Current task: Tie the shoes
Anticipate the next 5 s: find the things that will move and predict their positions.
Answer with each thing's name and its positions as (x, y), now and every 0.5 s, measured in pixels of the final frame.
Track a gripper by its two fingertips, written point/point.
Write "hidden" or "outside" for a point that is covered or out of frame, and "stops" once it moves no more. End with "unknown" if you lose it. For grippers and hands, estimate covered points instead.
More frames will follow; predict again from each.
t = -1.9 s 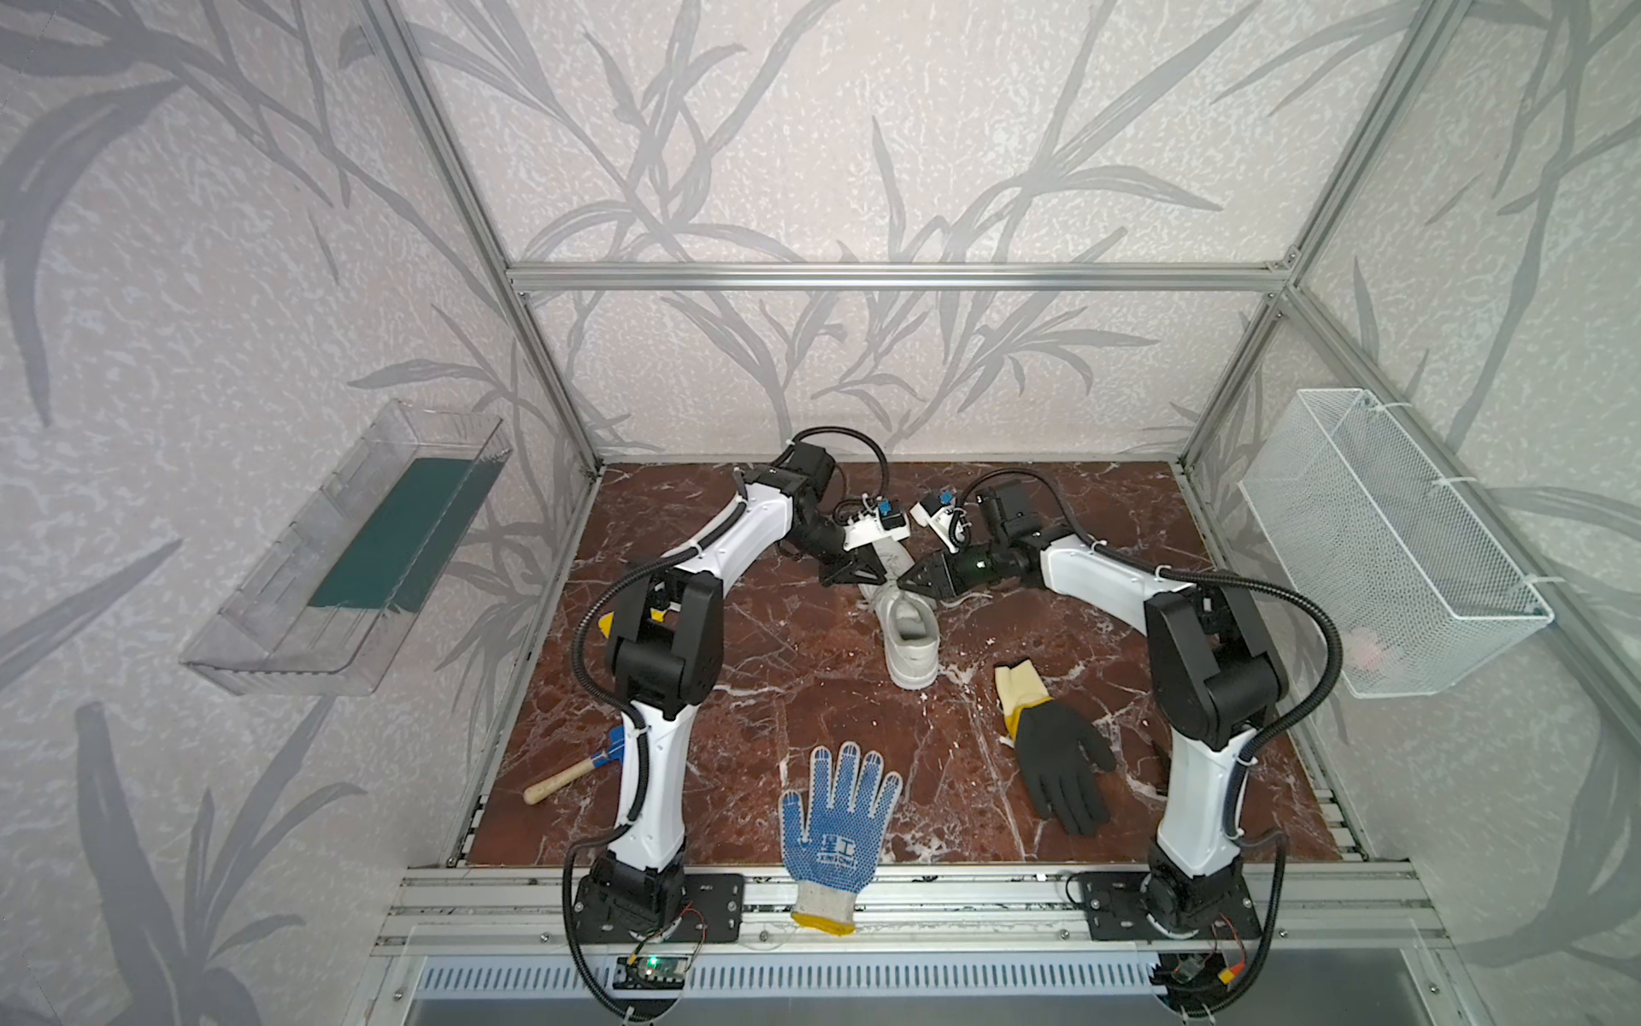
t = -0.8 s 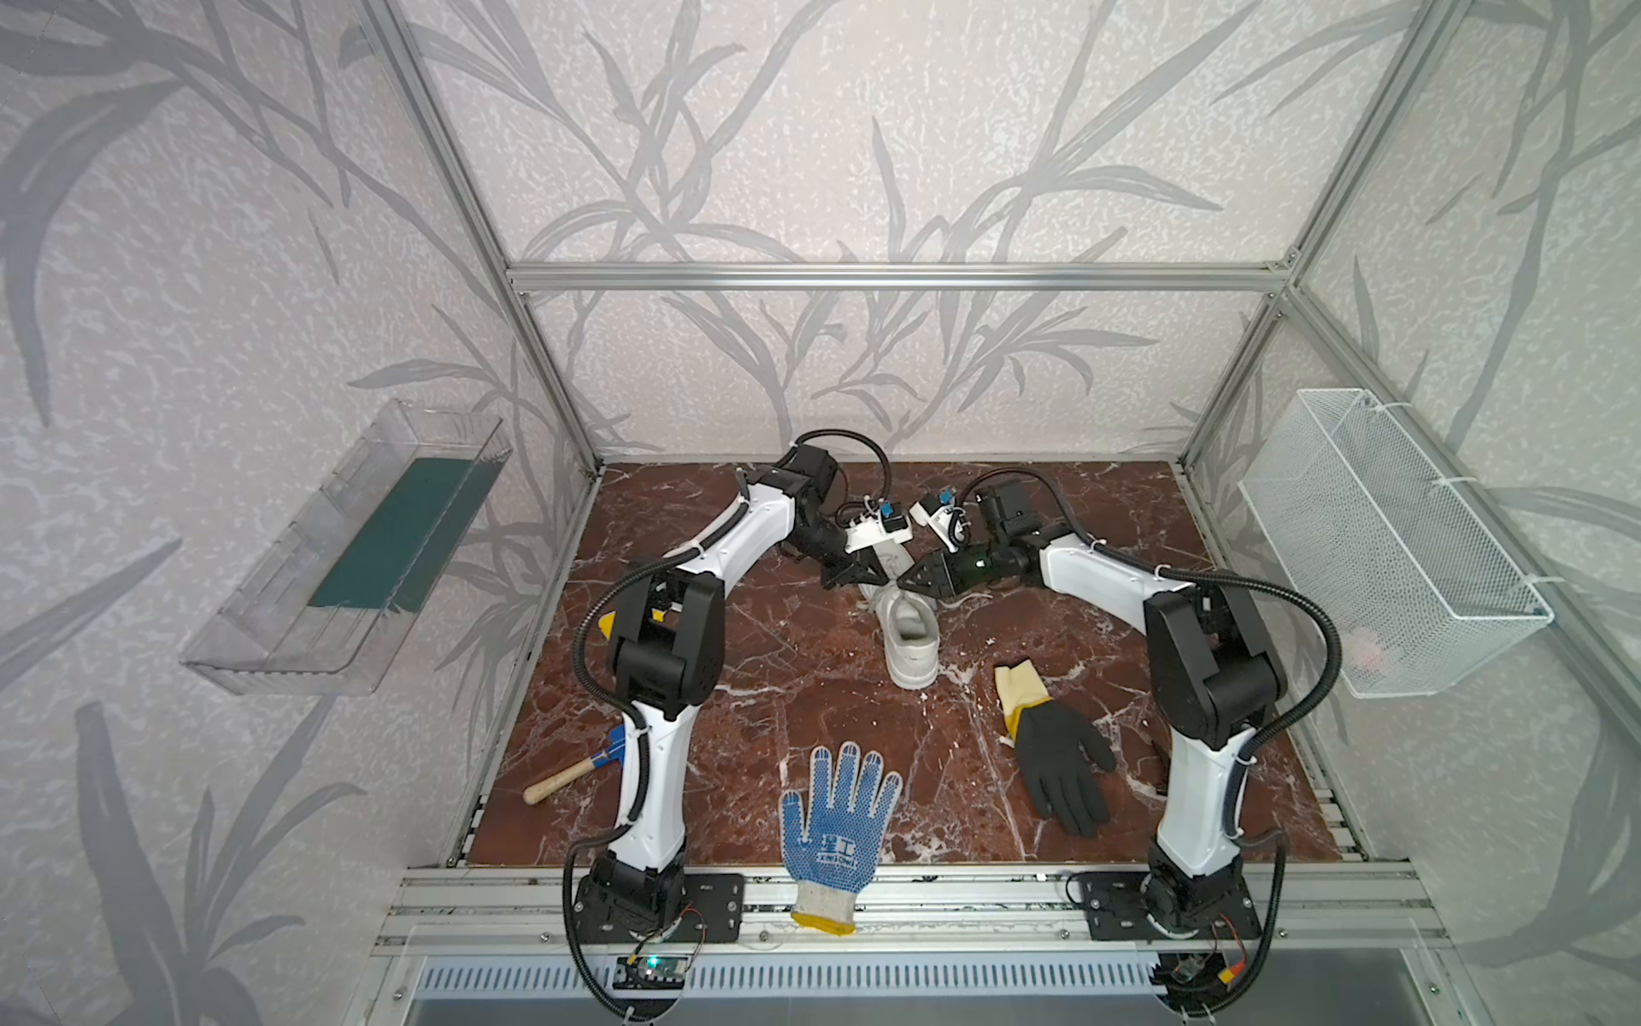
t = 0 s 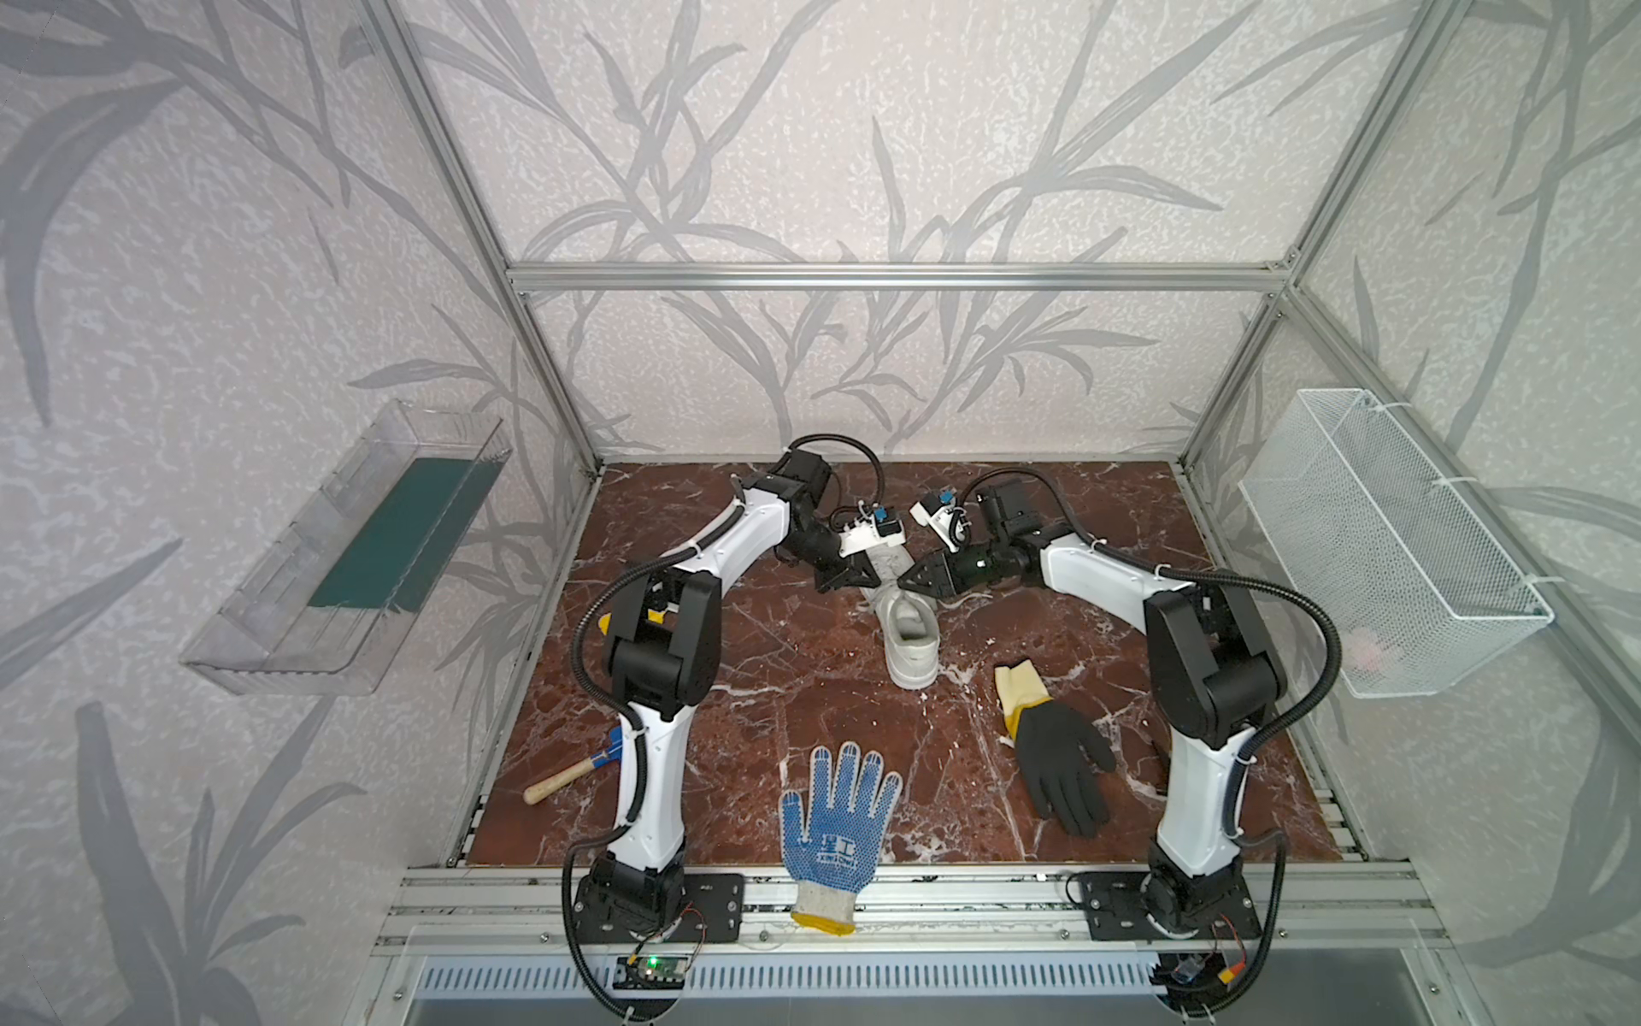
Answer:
left gripper: (877, 585)/(882, 577) (864, 602)/(869, 594) (861, 609)/(866, 601) (864, 602)/(869, 594) (856, 599)/(861, 591) (842, 595)/(847, 587) (831, 596)/(836, 588) (820, 598)/(826, 590) (815, 600)/(820, 593) (836, 613)/(833, 605) (853, 606)/(853, 597)

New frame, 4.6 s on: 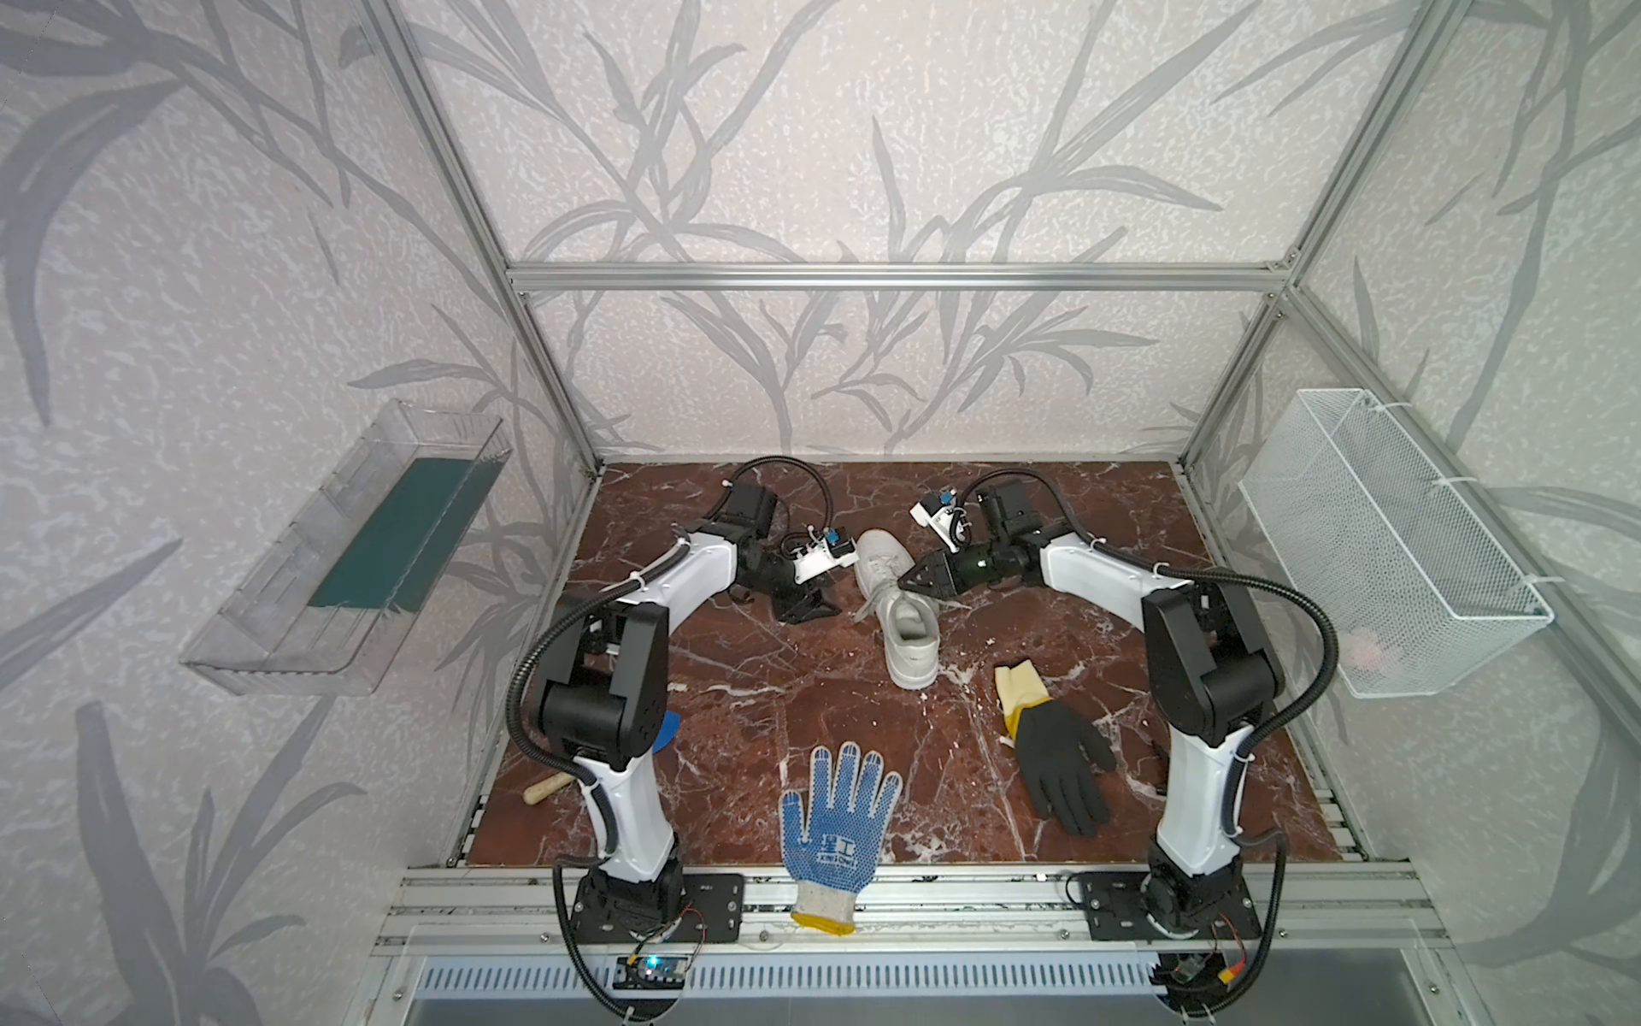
left gripper: (838, 613)/(836, 603) (855, 605)/(855, 596) (871, 598)/(874, 589) stops
right gripper: (903, 590)/(900, 582) (903, 590)/(900, 582) (903, 590)/(900, 582) (916, 591)/(913, 583) (945, 599)/(941, 591) (946, 611)/(944, 604) (939, 614)/(937, 606) (939, 608)/(936, 599) (920, 601)/(917, 593) stops

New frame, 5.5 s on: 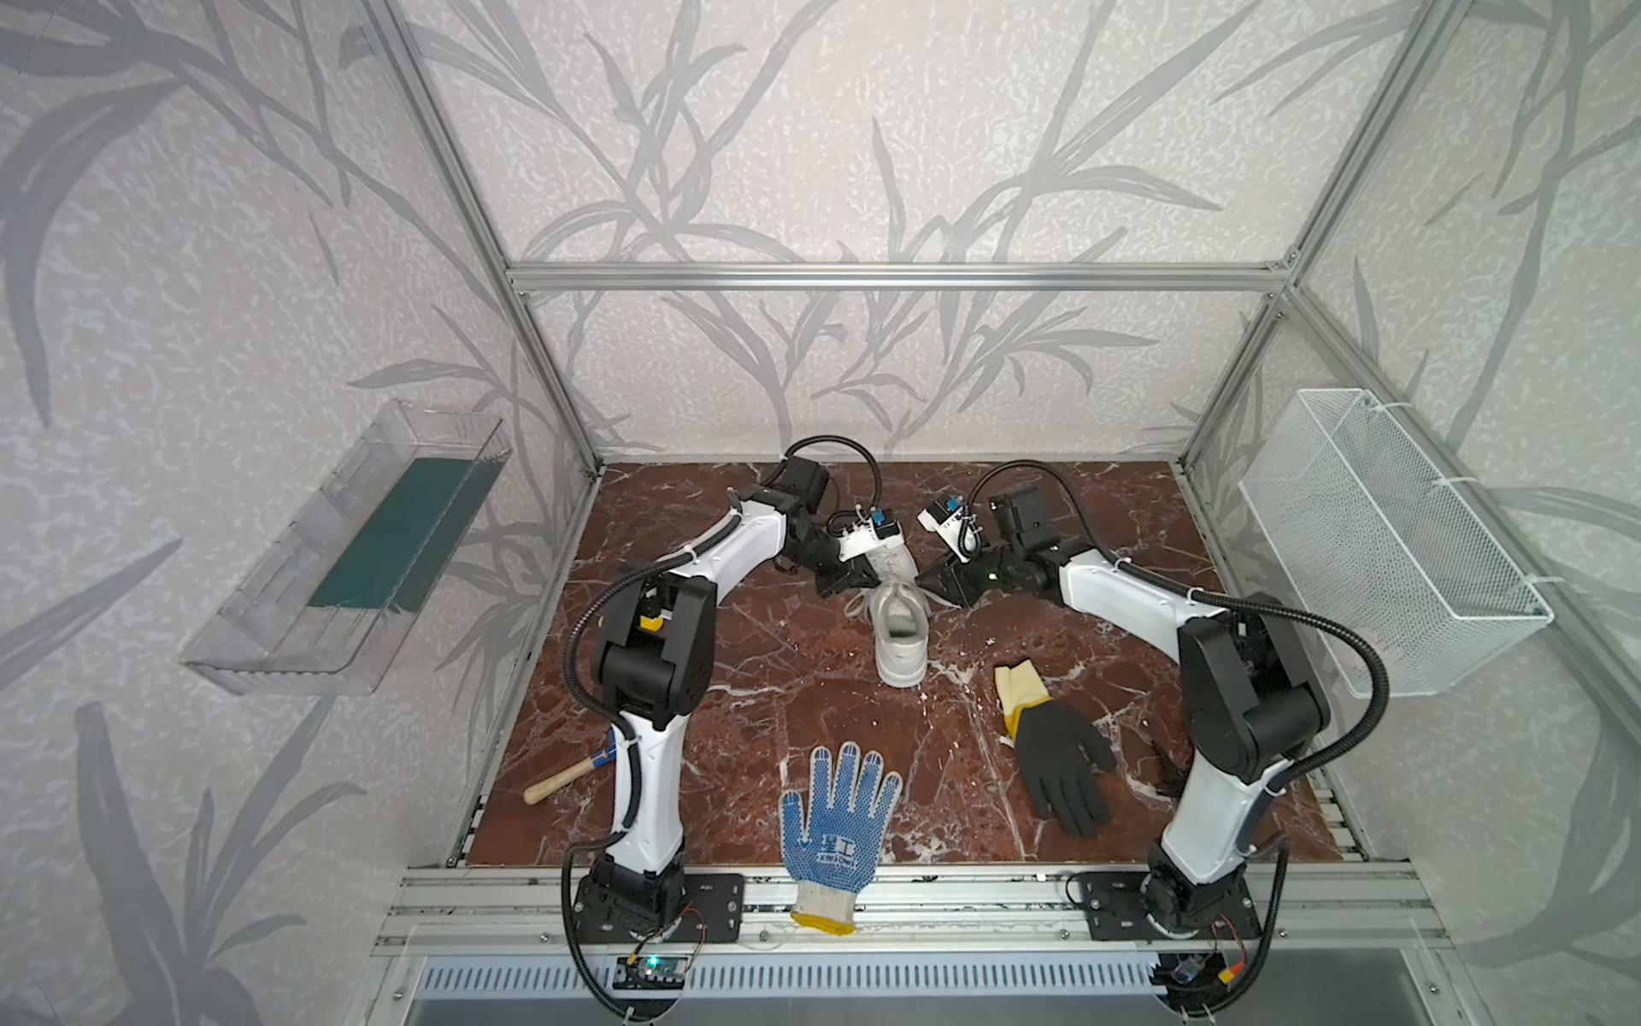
left gripper: (877, 587)/(882, 580) (877, 587)/(882, 580) (877, 587)/(882, 580) (876, 587)/(881, 580) (873, 587)/(879, 580) (871, 587)/(876, 580) (869, 589)/(874, 582) (868, 594)/(873, 587) (860, 599)/(866, 590) (840, 603)/(847, 590) (803, 608)/(808, 591)
right gripper: (918, 587)/(915, 580) (910, 594)/(907, 587) (902, 593)/(899, 585) (902, 593)/(899, 585) (907, 593)/(904, 585) (906, 593)/(903, 586) (909, 595)/(906, 587) (910, 598)/(908, 590) (927, 604)/(922, 594) (976, 608)/(966, 590) (1002, 618)/(995, 597)

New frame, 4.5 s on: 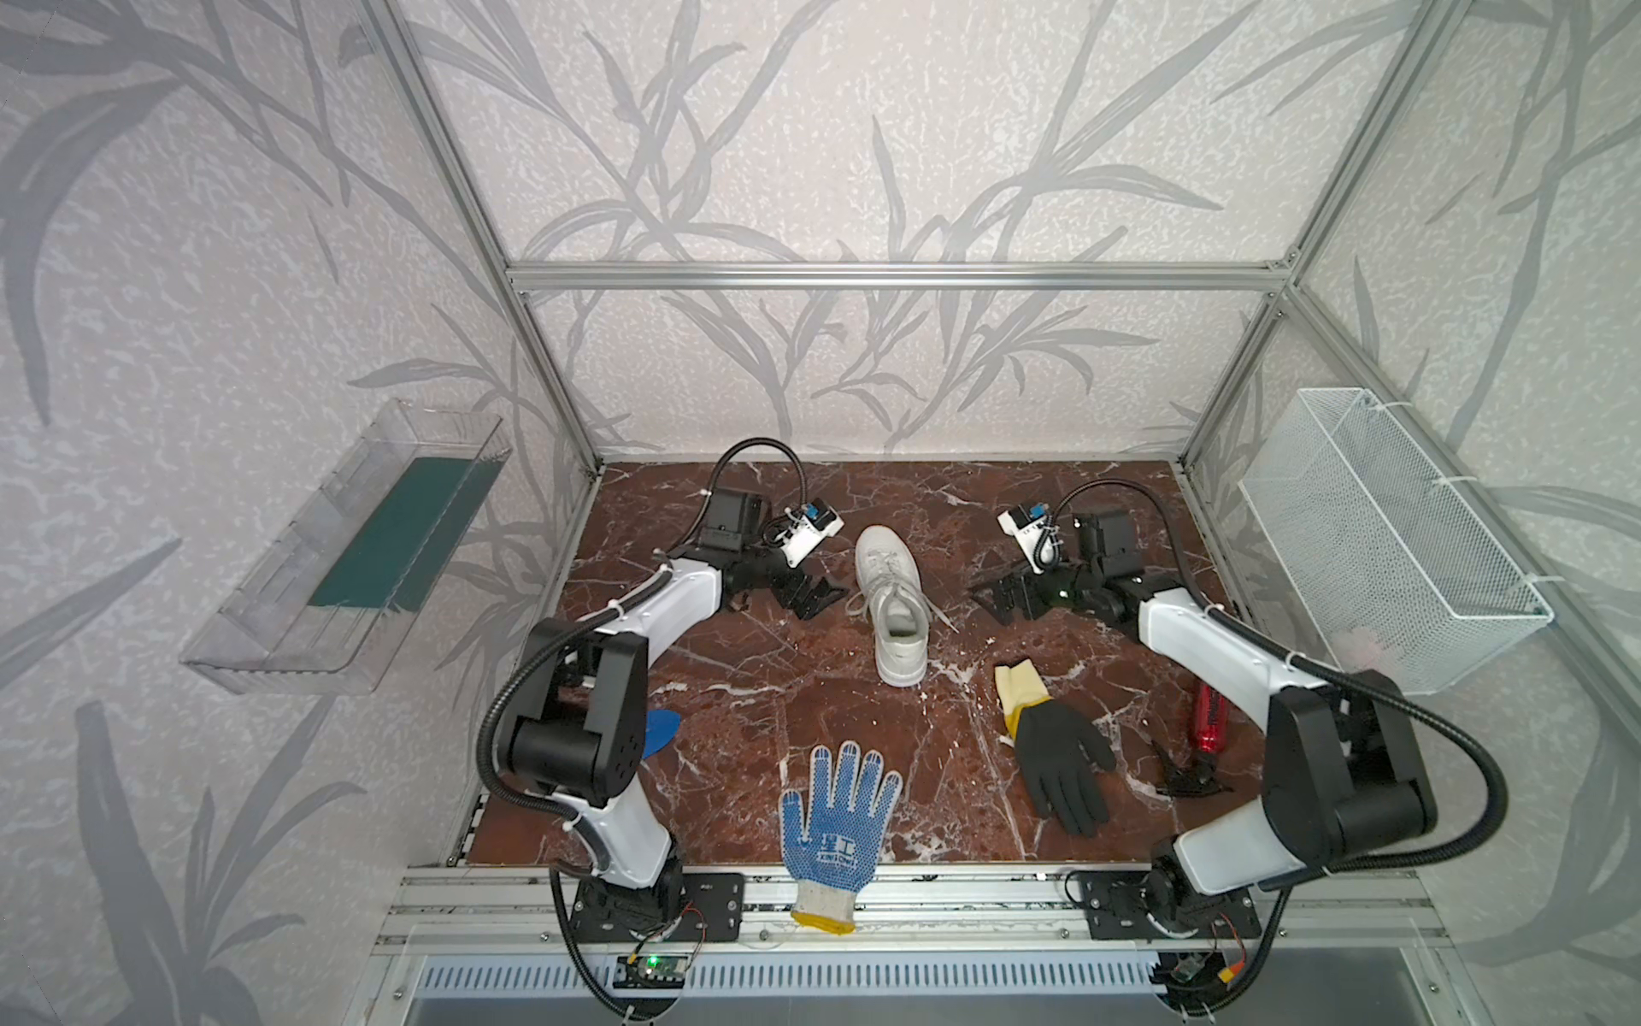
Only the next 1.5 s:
left gripper: (838, 603)/(846, 590) (801, 609)/(805, 591) (763, 615)/(764, 592) (726, 621)/(723, 593)
right gripper: (980, 608)/(969, 590) (1003, 619)/(997, 598) (1027, 630)/(1024, 605) (1051, 641)/(1051, 613)

